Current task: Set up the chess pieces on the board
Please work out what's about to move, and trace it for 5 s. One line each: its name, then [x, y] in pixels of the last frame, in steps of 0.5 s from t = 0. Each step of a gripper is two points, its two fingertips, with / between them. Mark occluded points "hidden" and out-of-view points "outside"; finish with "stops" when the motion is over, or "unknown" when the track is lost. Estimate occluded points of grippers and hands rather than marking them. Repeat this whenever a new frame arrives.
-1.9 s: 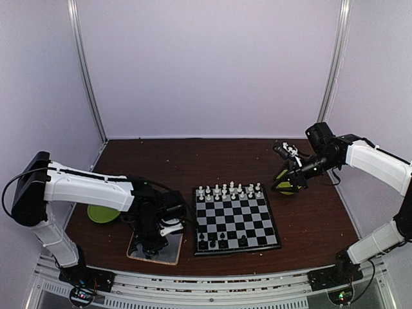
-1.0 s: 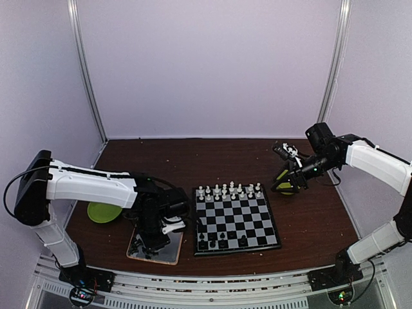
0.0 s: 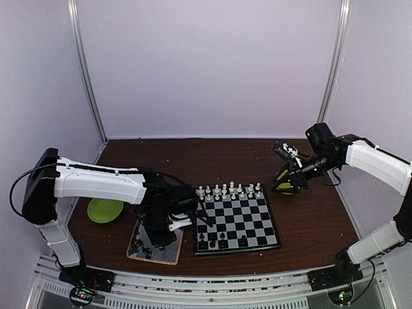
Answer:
black chess bishop: [162, 247] [206, 218] [230, 233] [230, 241] [229, 243] [232, 241] [236, 236] [239, 231] stops
robot's left gripper: [161, 245]/[162, 246] [204, 217]/[205, 218] [230, 230]/[231, 232] [229, 238]/[230, 240] [229, 242]/[230, 244] [232, 242]/[232, 243] [237, 233]/[238, 235] [244, 223]/[244, 225] [243, 226]/[245, 231] [232, 201]/[236, 211] [158, 153]/[168, 163]
robot's right gripper: [272, 190]/[273, 182] [272, 189]/[273, 182] [277, 182]/[279, 175] [277, 182]/[279, 175] [278, 183]/[279, 175] [278, 183]/[279, 175] [278, 185]/[279, 177] [278, 185]/[279, 178] [278, 185]/[279, 177] [277, 184]/[279, 176] [249, 218]/[249, 207]

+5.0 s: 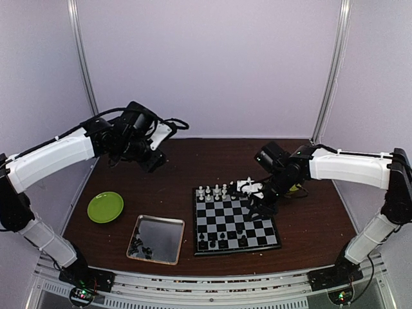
black chess bishop: [239, 230] [239, 230] [240, 227] [252, 231] [254, 237] [253, 240] stops
robot's left gripper: [154, 152]/[164, 162] [138, 139]/[150, 146] [139, 139]/[150, 147] [141, 141]/[152, 148] [143, 142]/[153, 150] [144, 145]/[154, 153] [145, 146]/[155, 153] [146, 147]/[156, 154] [148, 157]/[157, 163] [142, 222]/[149, 228] [145, 246]/[149, 250]
robot's right gripper: [248, 220]/[248, 208] [240, 228]/[240, 217] [240, 227]/[240, 225] [255, 226]/[255, 225] [254, 238]/[254, 237] [253, 238]/[252, 236] [253, 239]/[252, 236] [254, 242]/[253, 239] [261, 233]/[259, 224] [267, 216]/[267, 207] [268, 217]/[268, 208]

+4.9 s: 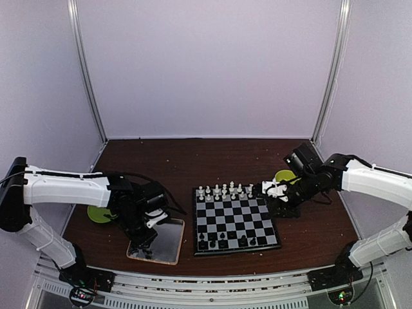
black chess knight: [148, 251] [148, 251] [157, 246] [178, 224] [201, 215] [210, 218] [210, 218] [210, 218] [210, 218] [216, 217] [248, 220]
robot's left gripper: [144, 244]/[149, 249] [149, 247]/[151, 250] [156, 245]/[156, 245] [177, 226]/[177, 226] [207, 209]/[207, 210] [210, 212]/[213, 217] [171, 149]/[179, 154] [142, 138]/[151, 142] stops
robot's right gripper: [268, 217]/[268, 208] [268, 216]/[268, 207] [269, 216]/[269, 208] [269, 216]/[269, 208] [269, 216]/[269, 207] [269, 216]/[269, 207] [253, 200]/[254, 190] [213, 212]/[215, 203] [211, 220]/[213, 214] [211, 218]/[212, 217] [253, 211]/[254, 210]

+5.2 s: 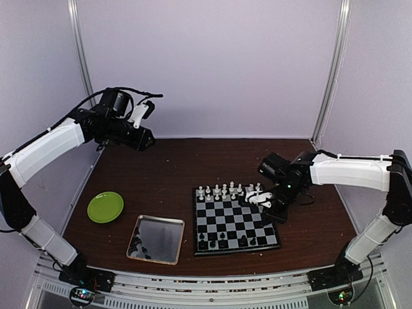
black chess knight: [263, 223] [263, 239] stops
black chess pawn: [144, 250] [144, 250] [144, 250] [144, 250] [144, 250] [144, 250] [144, 250] [144, 250] [155, 239] [182, 222] [210, 212]
robot's left gripper: [146, 139]/[155, 143] [148, 141]/[156, 145] [148, 141]/[157, 144] [148, 143]/[156, 147] [145, 202]/[152, 206] [143, 235]/[150, 240] [145, 246]/[150, 250] [140, 247]/[143, 250] [146, 244]/[147, 245] [194, 203]/[194, 204] [209, 212]/[209, 212]
robot's right gripper: [264, 223]/[264, 221] [263, 236]/[263, 235] [263, 240]/[263, 238] [265, 239]/[264, 231] [272, 221]/[273, 213] stops

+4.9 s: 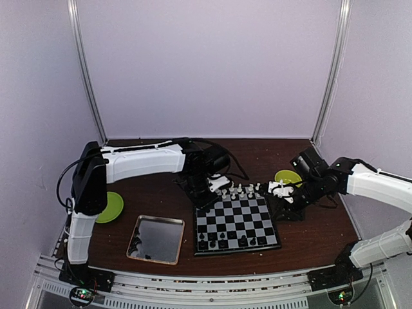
black chess pawn: [207, 210] [218, 218] [221, 223] [221, 223] [221, 223] [222, 223] [227, 223] [245, 225] [243, 232] stops
robot's left gripper: [206, 210]/[207, 210] [217, 218]/[217, 218] [216, 211]/[220, 217] [154, 139]/[163, 144] [144, 138]/[153, 144] [144, 139]/[153, 144] [145, 140]/[155, 145] [147, 141]/[156, 147] [147, 142]/[156, 148] [147, 142]/[157, 148] [152, 153]/[160, 158]
robot's right gripper: [273, 219]/[274, 210] [273, 219]/[274, 210] [273, 218]/[274, 209] [241, 214]/[241, 205] [222, 222]/[222, 213] [220, 222]/[221, 218] [229, 222]/[229, 220] [244, 226]/[244, 223] [242, 233]/[242, 230] [241, 234]/[241, 229] [250, 215]/[251, 207]

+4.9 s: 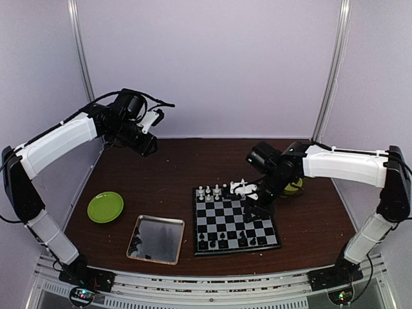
black chess pawn: [148, 257] [148, 257] [148, 257] [148, 257] [157, 247] [199, 210] [206, 219] [207, 223] stops
robot's left gripper: [149, 146]/[157, 151] [151, 226]/[157, 232] [148, 252]/[153, 256] [145, 254]/[149, 258] [152, 248]/[153, 249] [202, 206]/[203, 207] [207, 218]/[208, 219] [207, 216]/[211, 222] [163, 136]/[172, 142] [144, 136]/[154, 139] [146, 135]/[156, 138]
robot's right gripper: [245, 221]/[246, 213] [262, 204]/[264, 197] [262, 204]/[264, 196] [262, 204]/[264, 196] [262, 205]/[264, 197] [263, 205]/[264, 197] [264, 204]/[265, 196] [266, 203]/[267, 194] [252, 192]/[253, 183] [218, 213]/[219, 204] [208, 224]/[208, 215]

